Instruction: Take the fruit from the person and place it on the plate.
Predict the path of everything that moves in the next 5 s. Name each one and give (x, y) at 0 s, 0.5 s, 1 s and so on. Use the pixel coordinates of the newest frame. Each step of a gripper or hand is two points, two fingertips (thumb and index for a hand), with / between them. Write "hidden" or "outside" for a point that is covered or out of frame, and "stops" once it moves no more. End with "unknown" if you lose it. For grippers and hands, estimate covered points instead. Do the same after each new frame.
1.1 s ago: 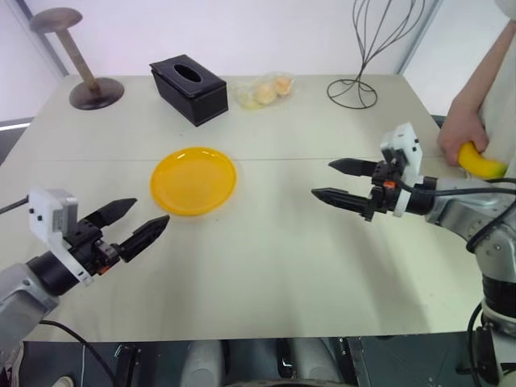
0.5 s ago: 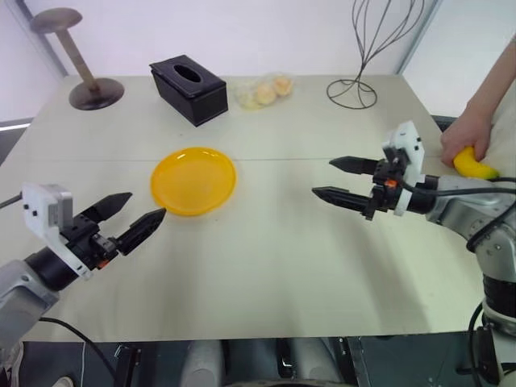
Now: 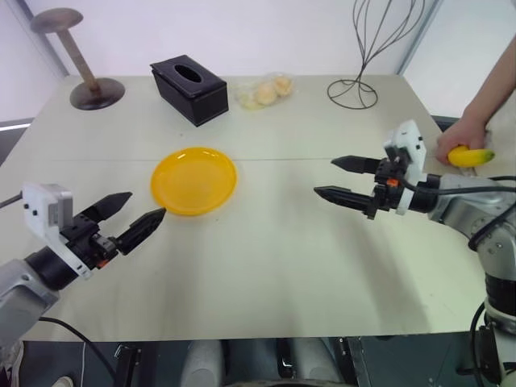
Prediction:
yellow banana: (468, 157) (244, 2) (188, 51) (183, 93) (181, 100) (181, 104) (180, 105) (185, 119) (191, 151) (180, 173) (170, 178)
left gripper: (132, 193)/(166, 208) (131, 186)/(165, 202) (125, 166)/(162, 178) (124, 145)/(163, 151) (137, 114)/(170, 109) (158, 108)/(185, 100) (180, 118)/(196, 117) (184, 135)/(193, 136) (186, 169)/(194, 170) (176, 188)/(187, 189) (154, 169)/(179, 176)
right gripper: (331, 161)/(314, 189) (331, 160)/(314, 189) (327, 150)/(310, 179) (322, 139)/(306, 171) (314, 142)/(299, 176) (309, 143)/(294, 178) (310, 143)/(293, 177) (310, 145)/(293, 178) (309, 148)/(291, 181) (306, 153)/(288, 186) (308, 156)/(291, 189)
person's hand: (476, 151)/(443, 162) (247, 15)/(240, 5) (201, 52)/(191, 36) (202, 86)/(180, 68) (201, 93)/(178, 75) (200, 96)/(178, 77) (200, 97)/(179, 76) (265, 107)/(249, 94) (399, 136)/(386, 131) (469, 162)/(455, 151) (471, 161)/(457, 153)

